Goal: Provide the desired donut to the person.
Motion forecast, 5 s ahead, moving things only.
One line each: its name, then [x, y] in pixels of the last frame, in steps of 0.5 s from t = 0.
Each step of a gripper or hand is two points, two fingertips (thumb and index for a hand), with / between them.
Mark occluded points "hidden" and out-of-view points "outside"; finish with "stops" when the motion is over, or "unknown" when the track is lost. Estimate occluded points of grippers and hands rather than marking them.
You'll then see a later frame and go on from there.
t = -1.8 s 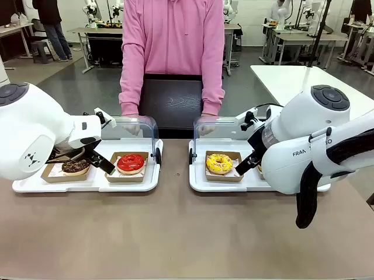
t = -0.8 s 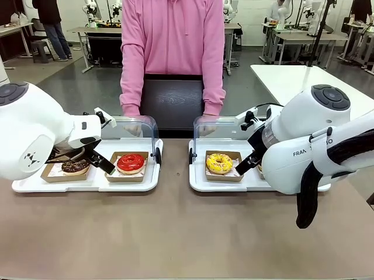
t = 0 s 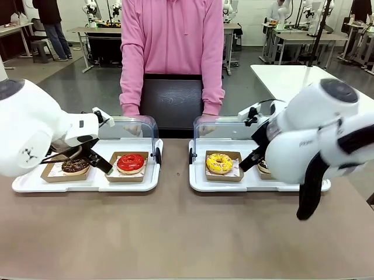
dark serving tray: [172, 103] [172, 103] [172, 103] [172, 103] [172, 103] [172, 103] [173, 95] [175, 85] [185, 84] [186, 84] [176, 85]
hand on the left: [138, 132]/[135, 135] [138, 133]/[135, 136] [138, 133]/[135, 136] [138, 133]/[135, 136] [138, 133]/[135, 136] [138, 133]/[135, 136] [136, 118]/[132, 121] [133, 99]/[128, 103] [143, 97]/[139, 102] [145, 96]/[140, 101] [134, 95]/[129, 100]
hand on the right: [200, 131]/[203, 135] [200, 132]/[203, 135] [200, 132]/[203, 135] [200, 132]/[203, 135] [200, 132]/[203, 135] [200, 132]/[203, 135] [228, 121]/[238, 125] [262, 108]/[280, 113] [263, 109]/[282, 114] stops
robot's left gripper: [110, 172]/[91, 159] [67, 163]/[54, 151] [18, 150]/[14, 136] [6, 139]/[4, 125] [1, 138]/outside stops
robot's right gripper: [261, 156]/[241, 169] [314, 139]/[306, 155] [341, 127]/[338, 145] [346, 120]/[347, 139] [345, 117]/[347, 136] stops

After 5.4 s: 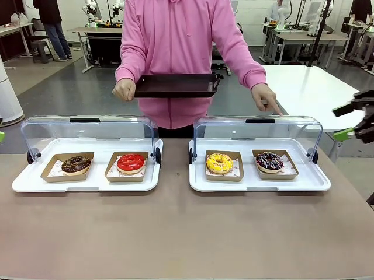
chocolate donut with white and pink sprinkles in cardboard box: [274, 164] [274, 164] [274, 164] [274, 164] [274, 164] [274, 164] [273, 162] [276, 159] [290, 154] [306, 146] [315, 140]
hand on the right: [263, 110]/[282, 116] [262, 111]/[282, 115] [262, 110]/[281, 115] [261, 110]/[281, 115] [262, 110]/[281, 115] [262, 110]/[281, 115] [262, 110]/[281, 115] [262, 110]/[281, 116] [262, 110]/[281, 116] [245, 100]/[258, 106] [218, 88]/[222, 95]
robot's right gripper: [336, 115]/[337, 137] [297, 130]/[298, 155] [284, 151]/[288, 174] [286, 160]/[290, 183] [286, 159]/[290, 181] [289, 170]/[290, 174] [289, 173]/[289, 174] [290, 173]/[290, 173] [306, 171]/[307, 171] [348, 159]/[348, 160] [350, 155]/[350, 156]

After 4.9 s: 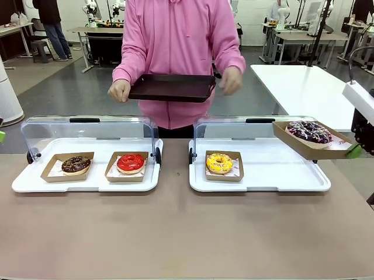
dark serving tray: [170, 88] [170, 89] [172, 91] [174, 98] [175, 102] [174, 105] [172, 104] [173, 103] [172, 105] [171, 107] [171, 108]
chocolate donut with white and pink sprinkles in cardboard box: [315, 140] [316, 138] [316, 138] [316, 138] [316, 138] [316, 138] [316, 138] [316, 138] [267, 107] [218, 76] [196, 90]
hand on the left: [126, 97]/[121, 101] [127, 95]/[122, 100] [130, 88]/[124, 94] [126, 89]/[122, 98] [126, 92]/[122, 103] [117, 92]/[122, 105] [116, 90]/[121, 104] [119, 89]/[121, 101] [118, 93]/[120, 104] [117, 97]/[119, 107] [116, 98]/[118, 108]
hand on the right: [221, 87]/[226, 94] [210, 91]/[214, 96] [217, 90]/[223, 95] [226, 94]/[229, 101] [227, 97]/[230, 105] [227, 100]/[228, 108] [230, 95]/[229, 107] [229, 92]/[230, 107] [229, 96]/[229, 109] [228, 100]/[228, 110] [228, 101]/[227, 110]
robot's right gripper: [349, 155]/[349, 156] [351, 154]/[351, 155] [351, 154]/[351, 155] [351, 154]/[351, 155] [351, 154]/[351, 155] [351, 154]/[351, 155] [351, 154]/[351, 155] [351, 154]/[351, 155] [324, 118]/[324, 118] [240, 86]/[240, 87] [207, 97]/[207, 98]

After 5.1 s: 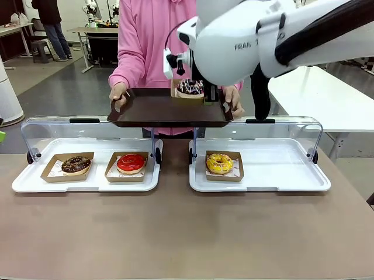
dark serving tray: [171, 108] [171, 108] [171, 108] [171, 108] [171, 108] [171, 108] [171, 108] [169, 102] [168, 96] [169, 94] [170, 92]
chocolate donut with white and pink sprinkles in cardboard box: [191, 92] [199, 101] [199, 104] [198, 107] [198, 107] [198, 107] [198, 107] [197, 101] [196, 95] [195, 92] [195, 89]
hand on the left: [116, 98]/[118, 108] [116, 98]/[118, 108] [116, 98]/[118, 108] [116, 98]/[118, 108] [116, 98]/[118, 108] [116, 98]/[118, 108] [117, 97]/[118, 108] [117, 91]/[118, 101] [117, 87]/[119, 95] [117, 88]/[122, 92] [117, 89]/[124, 89]
hand on the right: [228, 101]/[227, 110] [228, 101]/[227, 110] [228, 101]/[227, 110] [228, 101]/[227, 110] [228, 101]/[228, 110] [228, 101]/[228, 110] [229, 101]/[229, 110] [228, 97]/[227, 107] [224, 94]/[225, 104] [219, 94]/[222, 101] [214, 93]/[220, 99]
robot's right gripper: [208, 102]/[208, 102] [213, 109]/[214, 110] [213, 107]/[213, 117] [210, 104]/[211, 114] [210, 93]/[214, 113] [211, 93]/[215, 113] [211, 93]/[215, 113] [211, 93]/[215, 113] [215, 89]/[218, 109] [269, 81]/[272, 102] [292, 103]/[293, 125]

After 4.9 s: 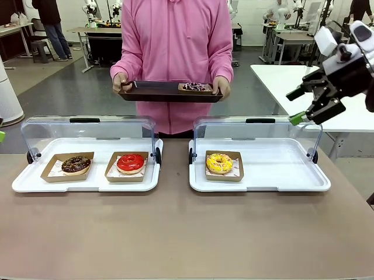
dark serving tray: [171, 92] [169, 92] [169, 92] [173, 92] [181, 91] [187, 90] [185, 90] [181, 93] [177, 94] stops
chocolate donut with white and pink sprinkles in cardboard box: [195, 89] [194, 89] [193, 89] [197, 89] [205, 88] [209, 88] [208, 88] [203, 89] [199, 90] stops
hand on the left: [117, 89]/[124, 89] [117, 89]/[123, 91] [117, 88]/[121, 92] [121, 90]/[121, 97] [127, 99]/[121, 109] [130, 104]/[122, 116] [130, 105]/[122, 117] [129, 105]/[122, 117] stops
hand on the right: [214, 93]/[220, 99] [213, 93]/[220, 99] [212, 93]/[220, 98] [216, 92]/[223, 98] [223, 92]/[230, 97] [227, 92]/[235, 97] [226, 92]/[234, 97] [221, 94]/[229, 98] [217, 94]/[226, 98] stops
robot's left gripper: [3, 139]/[1, 125] [3, 139]/[1, 125] [3, 139]/[1, 125] [3, 139]/[1, 125] [3, 139]/[1, 125] [3, 139]/[1, 125] [3, 139]/[1, 125] [3, 139]/[1, 125] [38, 143]/[36, 125] [99, 188]/[102, 163] [109, 185]/[111, 161]
robot's right gripper: [289, 100]/[291, 122] [302, 106]/[302, 128] [303, 107]/[302, 129] [303, 107]/[302, 128] [309, 106]/[306, 126] stops

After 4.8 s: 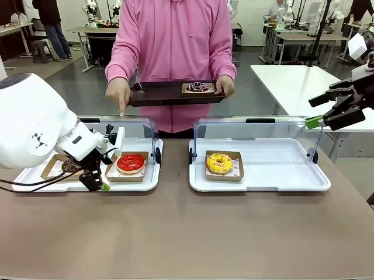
red glazed donut in cardboard box: [128, 166] [128, 166] [128, 166] [128, 166] [128, 166] [128, 164] [123, 157] [108, 150] [74, 134] [78, 138] [78, 138]
hand on the left: [126, 104]/[122, 117] [127, 104]/[122, 117] [127, 103]/[122, 116] [130, 102]/[125, 114] [130, 102]/[125, 115] [130, 102]/[125, 116] [130, 101]/[125, 113] [132, 94]/[125, 98] [132, 92]/[124, 93] [135, 94]/[127, 97] [132, 96]/[124, 98]
robot's left gripper: [106, 190]/[110, 165] [113, 180]/[114, 157] [110, 180]/[110, 158] [110, 182]/[111, 165] [109, 180]/[110, 170] [111, 179]/[111, 177] [111, 171]/[111, 170] [96, 164]/[96, 164] [47, 149]/[47, 149] stops

